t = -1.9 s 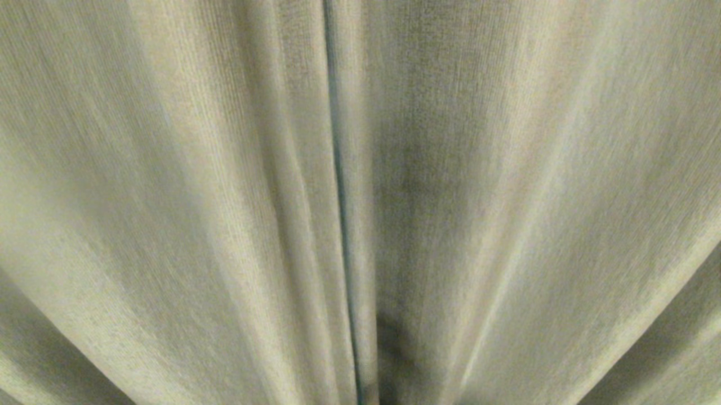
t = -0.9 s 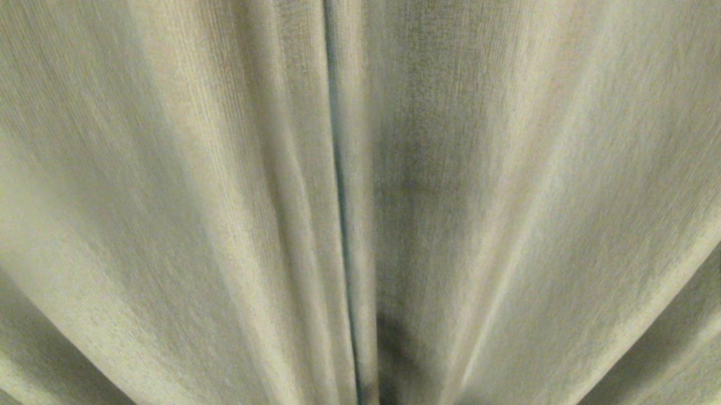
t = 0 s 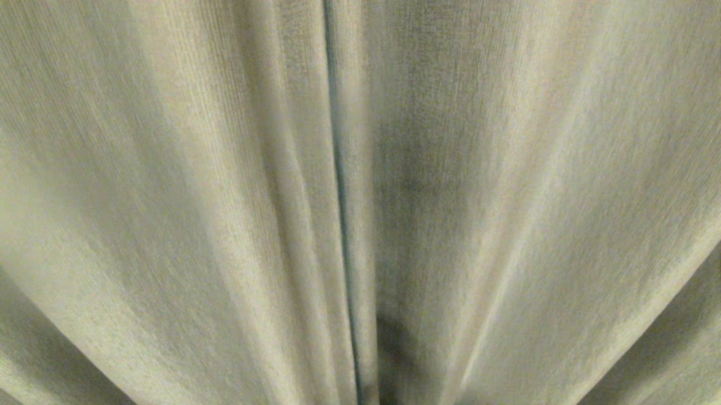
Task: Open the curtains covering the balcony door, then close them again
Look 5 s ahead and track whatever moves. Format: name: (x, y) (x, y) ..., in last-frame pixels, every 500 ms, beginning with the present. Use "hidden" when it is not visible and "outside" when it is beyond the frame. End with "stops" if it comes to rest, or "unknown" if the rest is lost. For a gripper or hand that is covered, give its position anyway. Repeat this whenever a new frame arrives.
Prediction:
robot's right gripper: outside outside outside outside outside (706, 77) (695, 76) (699, 69) outside outside outside

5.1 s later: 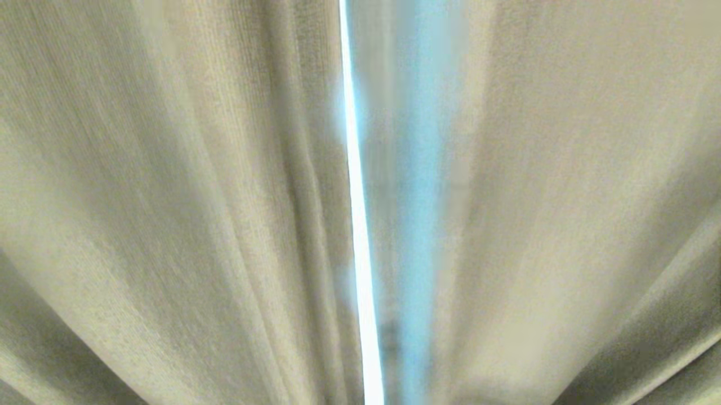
beige blackout curtain: (177, 204) (172, 206) (128, 219) (80, 278) (61, 311) (50, 336) (39, 359) (29, 372) (20, 385) (13, 391) (11, 395)
beige blackout curtain: (543, 200) (557, 202) (567, 205) (581, 211) (602, 232) (625, 255) (645, 278) (648, 294) (650, 310) (678, 354) (697, 383)

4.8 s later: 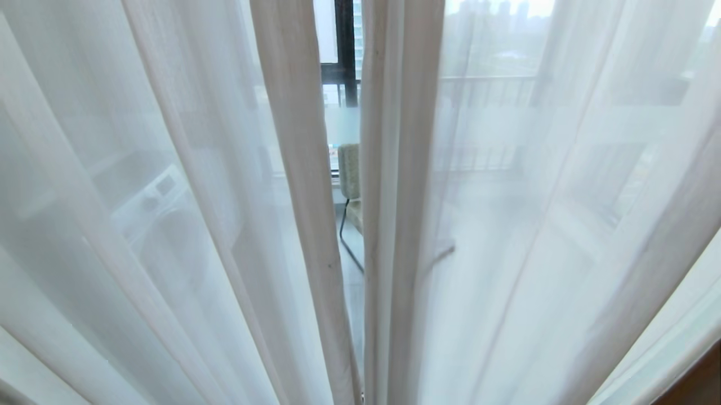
beige blackout curtain: (701, 385) (690, 379) (687, 378) (688, 379) (689, 379) (689, 379) (693, 382) (697, 385) (701, 387) stops

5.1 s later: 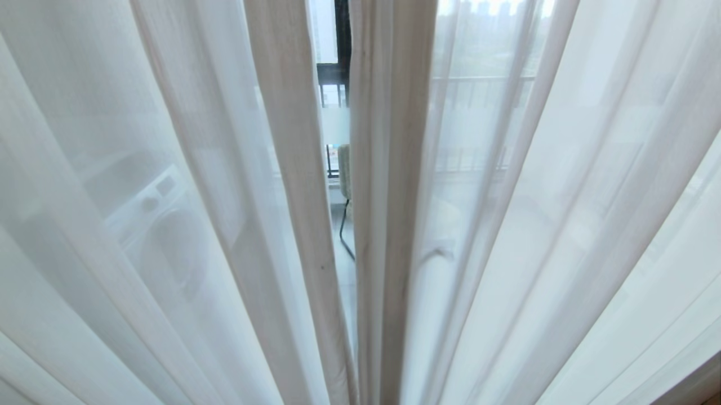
robot's left gripper: outside outside outside outside outside (56, 55) outside outside outside outside outside

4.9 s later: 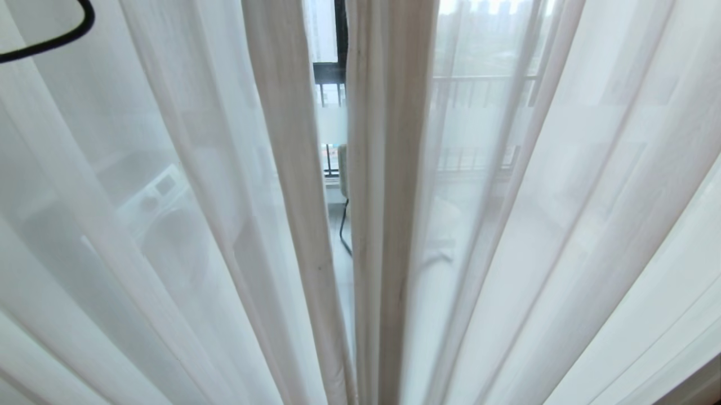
white sheer curtain: (166, 206) (166, 206) (167, 206) (166, 206) (152, 211) (132, 219) (111, 228) (95, 234) (90, 237) stops
robot's left gripper: outside outside outside outside outside outside outside (8, 0) (3, 11) outside outside

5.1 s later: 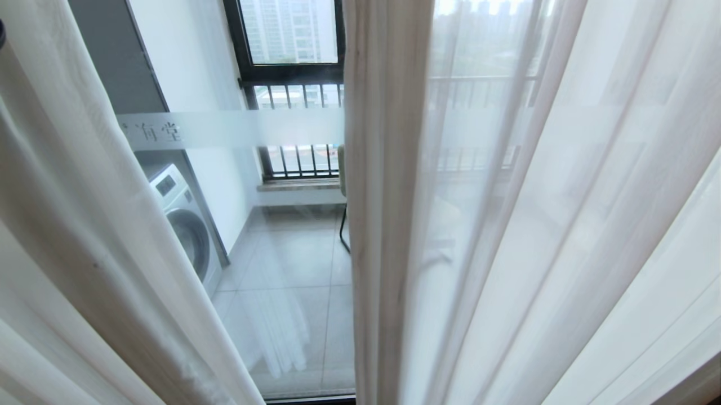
white sheer curtain: (90, 241) (92, 241) (92, 243) (88, 247) (82, 249) (81, 251) (77, 257) (74, 261) (73, 261) (70, 269) (69, 276)
white sheer curtain: (534, 200) (556, 204) (583, 211) (619, 223) (647, 245) (663, 272) (671, 314) (678, 347) stops

